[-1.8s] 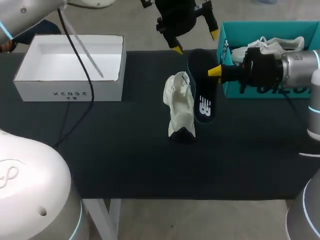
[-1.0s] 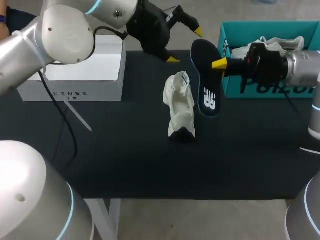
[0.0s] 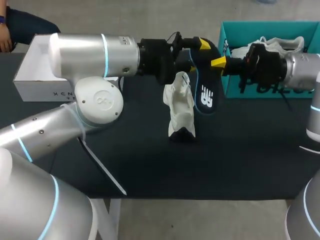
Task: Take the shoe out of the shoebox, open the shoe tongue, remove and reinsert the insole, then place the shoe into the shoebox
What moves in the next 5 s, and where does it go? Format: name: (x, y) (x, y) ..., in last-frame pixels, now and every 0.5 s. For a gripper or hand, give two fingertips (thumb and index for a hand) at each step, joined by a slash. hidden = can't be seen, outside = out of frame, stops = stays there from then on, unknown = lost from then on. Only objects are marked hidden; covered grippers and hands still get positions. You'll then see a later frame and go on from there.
black insole with blue underside: (206, 75) (206, 77) (206, 82) (205, 85) (205, 87) (206, 87) (207, 86) (206, 94) (196, 112) (182, 123) (180, 121)
left gripper: (197, 68)/(210, 49) (201, 64)/(205, 61) (200, 70)/(204, 67) (199, 73)/(203, 70) (198, 75)/(202, 71) (200, 74)/(204, 70) (201, 73)/(205, 70) (200, 80)/(204, 77) (189, 100)/(193, 96) (173, 113)/(176, 109) (172, 111)/(175, 108)
right gripper: (211, 64)/(213, 69) (210, 66)/(211, 71) (222, 62)/(221, 79) (245, 58)/(250, 78) (270, 55)/(283, 74) (273, 54)/(286, 72) (274, 54)/(288, 71) stops
human hand: (1, 46)/(2, 52) (1, 37)/(3, 43) outside outside outside outside outside outside outside outside outside

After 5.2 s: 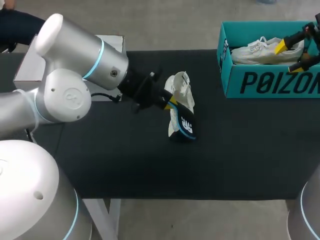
black insole with blue underside: (182, 118) (183, 114) (185, 108) (182, 106) stops
left gripper: (174, 108)/(178, 104) (175, 107)/(178, 104) (180, 103)/(183, 100) (178, 104)/(181, 100) (179, 103)/(182, 100) (179, 101)/(182, 98) (179, 103)/(183, 98) (179, 105)/(184, 100) (179, 103)/(182, 100) (180, 103)/(182, 100) (180, 105)/(183, 102)

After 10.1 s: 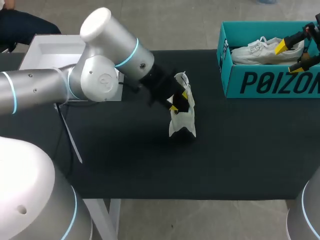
left gripper: (178, 110)/(187, 99) (179, 106)/(182, 105) (180, 111)/(182, 111) (177, 115)/(178, 114) (179, 121)/(181, 121) (182, 120)/(184, 120) (182, 119)/(185, 119) (181, 123)/(183, 123) (182, 115)/(184, 115) (181, 102)/(183, 102) (179, 99)/(184, 99)

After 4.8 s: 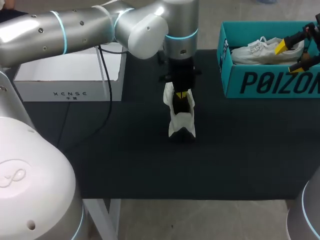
left gripper: (181, 98)/(182, 98) (176, 100)/(186, 99) (171, 102)/(189, 99) (166, 104)/(192, 100) (166, 104)/(193, 101) (165, 102)/(192, 99) (166, 92)/(191, 88) (167, 82)/(190, 77) (177, 79)/(186, 78) (179, 85)/(181, 84) (177, 90)/(179, 90)

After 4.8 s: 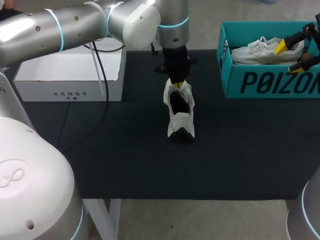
left gripper: (178, 89)/(179, 88) (176, 93)/(178, 92) (175, 97)/(177, 97) (174, 100)/(176, 99) (177, 95)/(179, 94) (178, 94)/(180, 93) (178, 94)/(180, 93) (176, 98)/(178, 97) (174, 102)/(175, 98) (175, 106)/(177, 95) (179, 118)/(181, 101)

